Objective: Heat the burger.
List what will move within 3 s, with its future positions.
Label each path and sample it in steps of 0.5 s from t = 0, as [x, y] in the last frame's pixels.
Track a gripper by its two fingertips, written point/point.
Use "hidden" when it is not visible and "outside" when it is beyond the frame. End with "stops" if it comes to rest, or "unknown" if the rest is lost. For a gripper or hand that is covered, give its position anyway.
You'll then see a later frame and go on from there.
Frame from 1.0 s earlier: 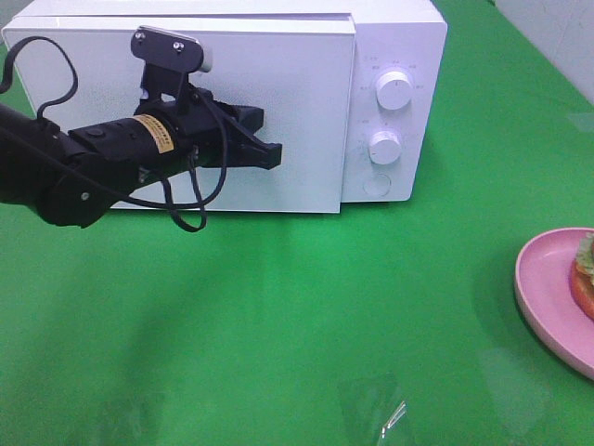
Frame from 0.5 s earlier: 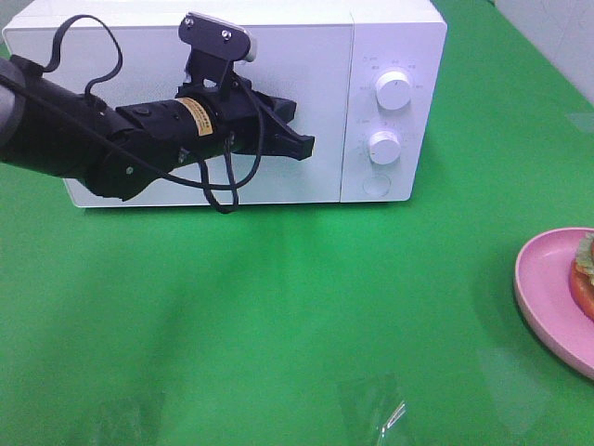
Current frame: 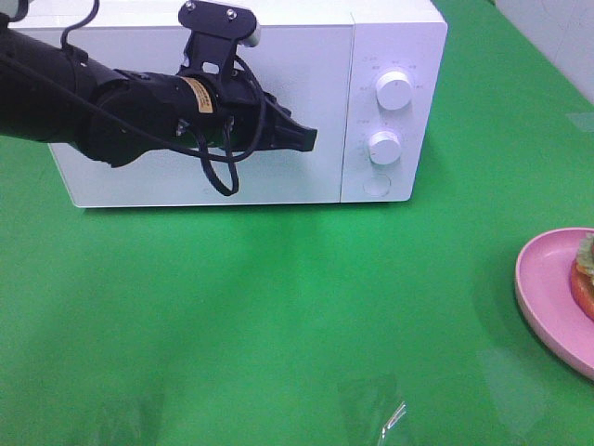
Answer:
black robot gripper: [315, 139]/[291, 115] [288, 254]/[311, 240] [218, 330]/[237, 305] [40, 233]/[54, 217] outside outside outside

